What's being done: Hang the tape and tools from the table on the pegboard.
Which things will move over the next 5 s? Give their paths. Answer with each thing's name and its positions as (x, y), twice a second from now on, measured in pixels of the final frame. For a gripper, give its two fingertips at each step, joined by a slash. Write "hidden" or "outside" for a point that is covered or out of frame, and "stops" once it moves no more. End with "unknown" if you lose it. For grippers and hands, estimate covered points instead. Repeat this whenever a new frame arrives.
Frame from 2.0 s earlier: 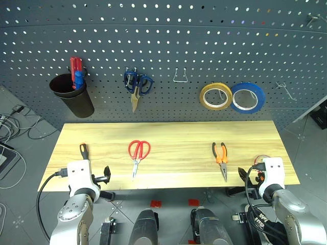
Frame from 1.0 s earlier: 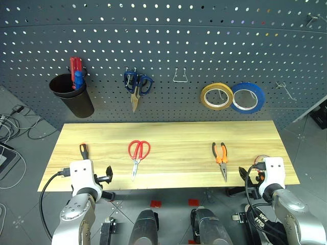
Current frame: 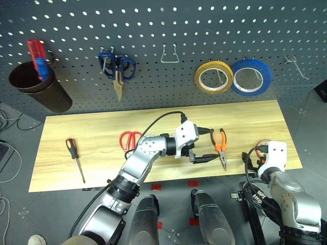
red tape roll: (265, 149) (264, 143) (263, 142) (263, 143) (281, 131) (287, 99) (288, 87) (267, 88) (273, 87) (279, 85) (295, 79)
orange-handled pliers: (220, 148) (218, 142) (218, 141) (218, 141) (217, 146) (217, 153) (216, 154) (215, 154) (215, 152) (216, 150) (220, 146)
red-handled scissors: (130, 150) (125, 148) (125, 147) (125, 147) (127, 151) (131, 156) (131, 157) (130, 159) (130, 156) (130, 154) (131, 148)
black and orange screwdriver: (76, 159) (69, 160) (67, 159) (67, 159) (72, 163) (77, 167) (78, 169) (77, 172) (77, 169) (76, 166) (75, 158)
left gripper: (214, 131)/(220, 155) (226, 137)/(230, 163) (227, 138)/(230, 165) (228, 137)/(232, 163) (213, 124)/(225, 145) (229, 110)/(241, 132) (236, 105)/(248, 128) (234, 107)/(245, 130) (207, 128)/(219, 150) (181, 148)/(192, 169) (172, 152)/(184, 171)
right gripper: (243, 153)/(269, 152) (243, 148)/(269, 147) (248, 144)/(264, 144) (253, 145)/(258, 144) (261, 133)/(265, 132) (266, 102)/(270, 101) (268, 89)/(273, 88) (256, 105)/(281, 106) (238, 120)/(262, 120) (220, 136)/(242, 134) (214, 141)/(232, 138)

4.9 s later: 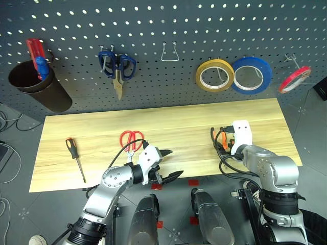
red tape roll: (295, 80) (296, 77) (298, 77) (298, 88) (297, 100) (294, 110) (294, 110) (294, 111) (296, 106) (307, 93) (315, 85)
orange-handled pliers: (220, 146) (220, 143) (220, 141) (212, 102) (205, 63) (200, 35) (199, 50) (198, 65) (195, 68) (192, 50) (190, 39)
red-handled scissors: (131, 149) (130, 146) (130, 146) (136, 149) (141, 152) (146, 155) (146, 154) (146, 154) (144, 151) (140, 144) (138, 140)
black and orange screwdriver: (76, 159) (74, 156) (74, 156) (82, 156) (89, 155) (96, 155) (96, 155) (97, 155) (95, 153) (87, 148) (84, 145)
left gripper: (173, 152)/(184, 171) (172, 151)/(183, 171) (174, 148)/(185, 167) (167, 129)/(182, 146) (161, 110)/(179, 124) (155, 95)/(177, 107) (147, 111)/(170, 120) (140, 126)/(164, 132) (127, 143)/(154, 147) (119, 151)/(147, 153) (128, 150)/(144, 152)
right gripper: (215, 141)/(233, 138) (213, 138)/(226, 136) (216, 139)/(225, 136) (205, 98)/(220, 95) (194, 58)/(215, 54) (187, 29)/(212, 24) (189, 63)/(213, 55) (192, 97)/(214, 85) (185, 133)/(202, 115) (174, 164)/(183, 139) (171, 174)/(179, 147)

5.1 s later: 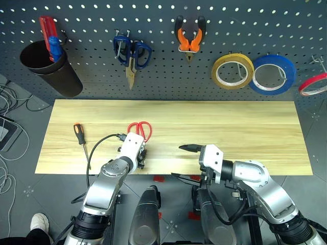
red tape roll: (316, 85) (313, 85) (301, 97) (294, 111) (293, 114) (291, 114) (300, 106) (317, 97) (319, 89) (320, 86) (323, 87)
orange-handled pliers: (190, 38) (189, 40) (192, 58) (197, 74) (198, 78) (196, 78) (198, 66) (201, 48) (199, 35) (199, 30) (200, 30)
red-handled scissors: (138, 140) (141, 140) (150, 128) (144, 102) (146, 97) (152, 93) (150, 82) (142, 69) (136, 60) (133, 55) (134, 55)
black and orange screwdriver: (83, 144) (82, 145) (88, 150) (97, 154) (99, 155) (98, 156) (95, 151) (89, 144) (83, 140) (83, 138) (87, 137)
left gripper: (131, 150)/(143, 152) (135, 148)/(139, 149) (141, 135)/(144, 136) (134, 112)/(138, 113) (137, 108)/(141, 110) (126, 116)/(142, 123) (88, 141)/(116, 144) (71, 133)/(103, 133) (64, 129)/(93, 127) (73, 130)/(92, 128) (82, 128)/(91, 128)
right gripper: (171, 174)/(179, 148) (169, 165)/(178, 140) (175, 142)/(189, 120) (179, 134)/(194, 112) (179, 128)/(194, 107) (180, 128)/(196, 108) (166, 146)/(176, 121) (148, 151)/(157, 124) (145, 150)/(154, 124) (146, 149)/(156, 124) (147, 147)/(157, 121)

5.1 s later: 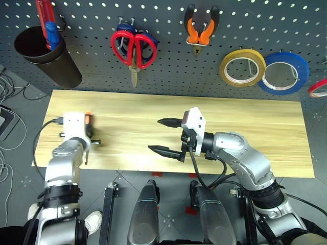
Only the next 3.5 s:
red tape roll: (324, 87) (320, 95) (315, 107) (315, 112) (315, 113) (314, 113) (314, 113) (310, 113)
orange-handled pliers: (200, 30) (205, 40) (211, 56) (212, 62) (212, 63) (211, 63) (212, 63) (211, 66)
red-handled scissors: (134, 55) (141, 61) (153, 71) (159, 75) (158, 76) (158, 76) (159, 76) (161, 79)
black and orange screwdriver: (87, 136) (123, 98) (99, 15) hidden (79, 22) (79, 36) (92, 52) (95, 54)
left gripper: (84, 128)/(90, 128) (121, 93)/(127, 95) (95, 7)/(104, 9) (84, 2)/(94, 2) (73, 12)/(82, 13) (73, 31)/(83, 30) (81, 45)/(100, 44) (96, 72)/(130, 74)
right gripper: (148, 146)/(157, 121) (160, 120)/(176, 100) (156, 107)/(174, 86) (157, 105)/(175, 84) (158, 107)/(175, 86) (157, 109)/(174, 87) (158, 109)/(175, 87) (173, 116)/(192, 99)

